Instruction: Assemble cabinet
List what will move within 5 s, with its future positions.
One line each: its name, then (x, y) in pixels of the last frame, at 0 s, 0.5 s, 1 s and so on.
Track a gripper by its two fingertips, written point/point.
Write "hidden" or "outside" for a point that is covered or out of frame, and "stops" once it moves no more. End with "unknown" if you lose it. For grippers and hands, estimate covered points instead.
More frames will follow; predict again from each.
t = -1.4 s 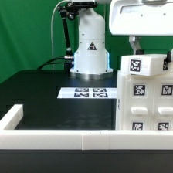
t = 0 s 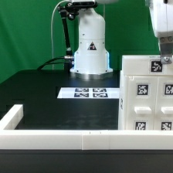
gripper: (165, 61)/(166, 64) (167, 55)/(171, 58) (158, 51)/outside (150, 52)/outside (146, 52)/outside (143, 54)/outside (147, 54)/(169, 50) (156, 59)/(156, 56) (152, 66)/(149, 61) (148, 66)/(148, 62) (141, 64)/(155, 62)

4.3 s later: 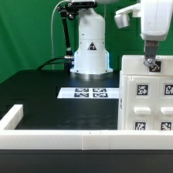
white cabinet top block: (155, 65) (154, 65) (153, 65) (155, 66) (154, 67) (153, 66) (153, 65) (153, 64) (149, 64) (147, 65) (147, 65)
white cabinet body with doors: (152, 104) (151, 105) (151, 105) (152, 104) (152, 104) (153, 103) (152, 103) (149, 103) (146, 103) (145, 103) (145, 103)
gripper: (149, 66)/(148, 62) (144, 65)/(151, 62) (138, 63)/(161, 62) (138, 63)/(168, 64) (140, 63)/(170, 64) (146, 63)/(171, 64) (151, 63)/(169, 64) (158, 63)/(163, 64) (162, 62)/(160, 64) (164, 62)/(162, 65) (165, 62)/(163, 65)

